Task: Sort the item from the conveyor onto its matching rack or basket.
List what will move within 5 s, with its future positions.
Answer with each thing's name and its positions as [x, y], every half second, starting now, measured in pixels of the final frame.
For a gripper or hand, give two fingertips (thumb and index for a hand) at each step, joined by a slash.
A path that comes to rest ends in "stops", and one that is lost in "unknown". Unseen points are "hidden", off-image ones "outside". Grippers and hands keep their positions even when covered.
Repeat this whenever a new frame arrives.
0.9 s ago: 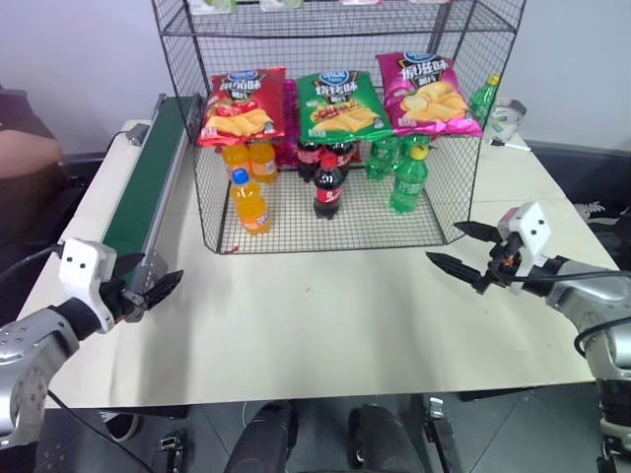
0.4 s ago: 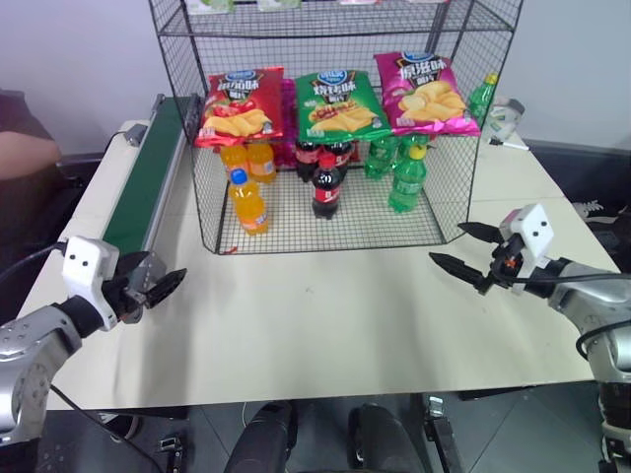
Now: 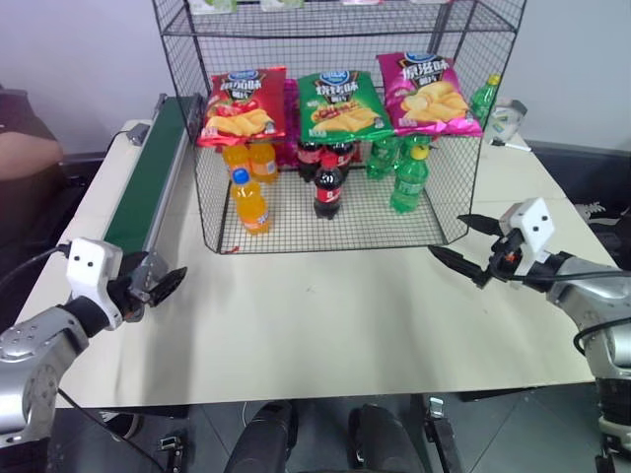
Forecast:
orange soda bottle with blue cap: [249, 203] [249, 203] [249, 203] [162, 155] [122, 110] [139, 107] [138, 121] [129, 139] [119, 161] [107, 186] [93, 212]
left gripper: [149, 252]/[187, 266] [153, 247]/[191, 262] [149, 248]/[189, 259] [145, 250]/[187, 258] [119, 248]/[164, 252] [97, 245]/[145, 245] [97, 243]/[144, 243] [93, 239]/[141, 240] [79, 236]/[130, 235] [67, 232]/[120, 231] [56, 227]/[110, 223]
right gripper: [428, 246]/[456, 217] [423, 242]/[454, 214] [406, 242]/[436, 215] [397, 241]/[426, 213] [389, 238]/[419, 211] [384, 237]/[413, 210] [382, 236]/[412, 209] [380, 235]/[410, 208] [374, 241]/[401, 212] [364, 258]/[387, 227] [358, 269]/[378, 236]
human hand: outside [41, 138]/[57, 134] [179, 166]/[194, 170] [138, 112]/[163, 119] [91, 72]/[117, 75] [108, 78]/[131, 78] [64, 99]/[83, 95] outside outside outside outside

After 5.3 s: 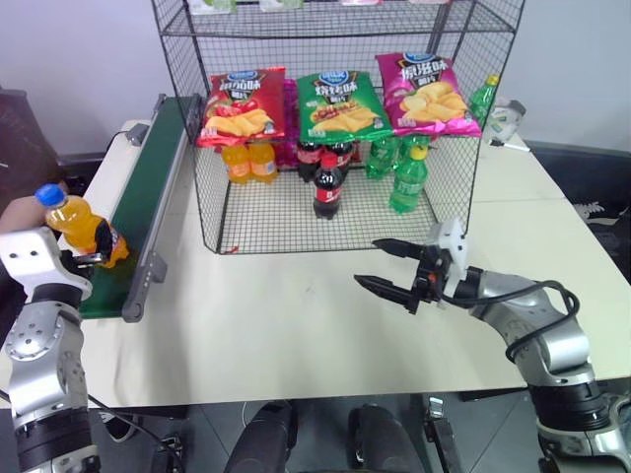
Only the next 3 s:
orange soda bottle with blue cap: [85, 228] [112, 209] [149, 177] [223, 195] [247, 201] [253, 205] [253, 207]
left gripper: [49, 224]/[104, 219] [87, 197]/[135, 195] [131, 166]/[174, 165] [203, 183]/[239, 182] [228, 189]/[259, 187] [233, 192]/[266, 191] [227, 194]/[265, 194]
right gripper: [354, 276]/[372, 242] [353, 273]/[372, 239] [355, 266]/[375, 233] [359, 260]/[381, 228] [361, 255]/[386, 223] stops
human hand: outside outside [2, 144]/[15, 135] [73, 143]/[109, 139] [75, 152]/[106, 146] outside outside

